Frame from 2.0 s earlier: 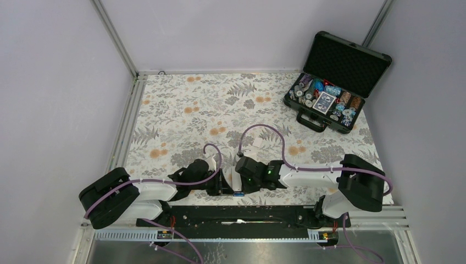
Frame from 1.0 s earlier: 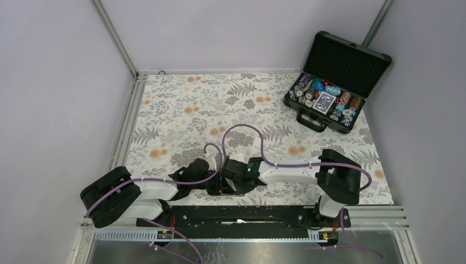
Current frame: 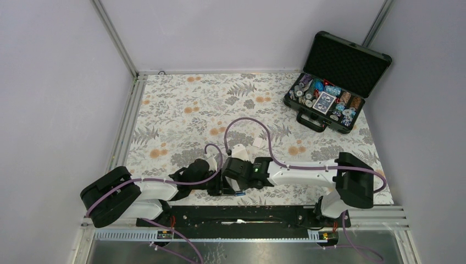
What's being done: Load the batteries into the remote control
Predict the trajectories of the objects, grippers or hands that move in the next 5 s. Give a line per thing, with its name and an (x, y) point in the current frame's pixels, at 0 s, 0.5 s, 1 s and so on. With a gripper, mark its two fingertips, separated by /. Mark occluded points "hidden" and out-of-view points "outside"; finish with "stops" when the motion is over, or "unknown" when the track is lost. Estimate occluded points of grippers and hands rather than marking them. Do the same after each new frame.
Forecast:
blue battery: (240, 193) (241, 193) (246, 190) (250, 186) stops
robot's left gripper: (232, 193)/(235, 193) (233, 193)/(236, 192) (238, 191)/(241, 190) (242, 189)/(247, 188) (230, 183)/(242, 183) (219, 180)/(235, 182) (215, 177)/(231, 179) stops
robot's right gripper: (242, 182)/(245, 180) (252, 162)/(260, 159) (251, 149)/(266, 143) (252, 141)/(267, 137) (251, 140)/(267, 135) (247, 138)/(261, 132) (247, 138)/(261, 133) (249, 143)/(261, 138) (251, 147)/(263, 143) stops

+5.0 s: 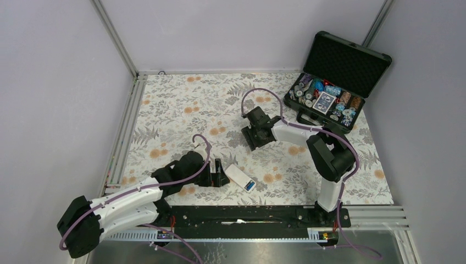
robot's left gripper: (212, 179)/(229, 180) (212, 179)/(229, 180) (211, 177)/(228, 178) (211, 177)/(228, 178) (211, 179)/(227, 180) (206, 177)/(223, 177) (203, 177)/(220, 175) stops
robot's right gripper: (252, 149)/(262, 143) (253, 148)/(261, 143) (257, 160)/(266, 155) (256, 180)/(265, 174) (255, 188)/(264, 181) (251, 188)/(259, 180) (251, 190)/(259, 181) (249, 189)/(257, 181) (248, 189)/(255, 181) stops

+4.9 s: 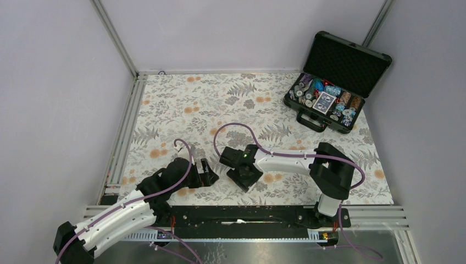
white remote control: (240, 178) (240, 178) (240, 178) (240, 178) (240, 179) (242, 180) (245, 183) (248, 185) stops
white battery cover: hidden hidden hidden (248, 185) (248, 185) (250, 186) (254, 187) (258, 187) stops
robot's left gripper: (201, 178)/(218, 176) (200, 178)/(218, 177) (200, 179)/(218, 178) (210, 169)/(228, 170) (222, 167)/(239, 168) (229, 169)/(243, 171) (229, 175)/(241, 176) (233, 183)/(241, 184) (233, 186)/(241, 187) stops
robot's right gripper: (247, 190)/(254, 181) (242, 191)/(253, 179) (248, 184)/(261, 173) (256, 181)/(271, 174) (260, 183)/(273, 178) (261, 183)/(272, 180) (260, 184)/(269, 182) (261, 184)/(268, 183) stops

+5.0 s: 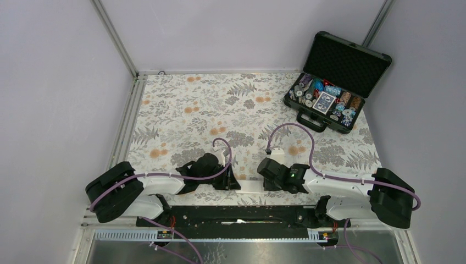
white battery cover: (260, 187) (260, 187) (260, 187) (260, 187) (260, 187) (260, 187) (260, 187) hidden hidden hidden (261, 201)
robot's left gripper: (235, 187)/(240, 187) (236, 187)/(240, 188) (234, 186)/(242, 187) (218, 182)/(231, 183) (212, 181)/(227, 182) stops
robot's right gripper: (264, 185)/(268, 184) (264, 186)/(267, 185) (263, 186)/(268, 185) (253, 182)/(267, 175) (247, 188)/(262, 175) (243, 190)/(257, 178) (243, 194)/(257, 183) (241, 198)/(255, 188) (240, 195)/(254, 186) (245, 192)/(253, 187) (249, 195)/(260, 188)

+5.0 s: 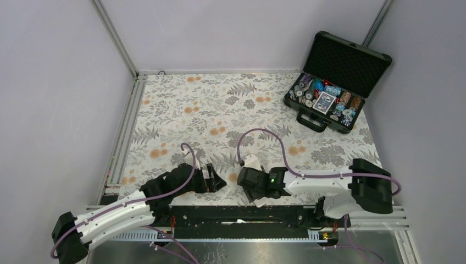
white remote control: (255, 193) (244, 189) (235, 189) (231, 189) (230, 189) (231, 189) (235, 187) (237, 177) (241, 171) (244, 169) (246, 169)
white battery cover: (261, 201) (250, 198) (241, 199) (236, 199) (235, 199) (236, 199) (239, 198) hidden hidden hidden hidden
robot's left gripper: (210, 183)/(225, 182) (218, 178)/(230, 180) (225, 176)/(231, 178) (229, 172)/(229, 175) (230, 172)/(229, 173) (231, 173)/(231, 174) (231, 173)/(235, 172) (232, 166)/(240, 164) (236, 159)/(247, 157) (240, 160)/(251, 158) (240, 160)/(258, 156)
robot's right gripper: (249, 195)/(260, 188) (242, 190)/(252, 186) (231, 189)/(238, 186) (228, 189)/(232, 188) (227, 187)/(230, 186) (229, 188)/(234, 186) (243, 175)/(256, 170) (258, 172)/(275, 168) (261, 170)/(279, 166) stops

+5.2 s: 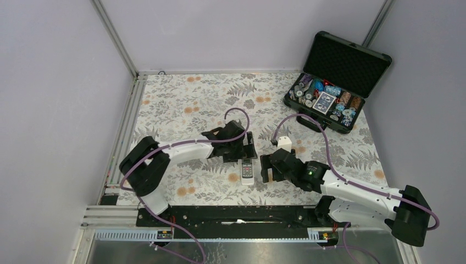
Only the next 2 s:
robot's left gripper: (238, 160)/(256, 156) (225, 159)/(244, 156) (211, 166)/(230, 165) (201, 163)/(220, 163) (182, 155)/(202, 158)
robot's right gripper: (262, 173)/(281, 168) (254, 176)/(268, 172) (250, 178)/(263, 175) (258, 169)/(275, 165) (258, 160)/(277, 155)

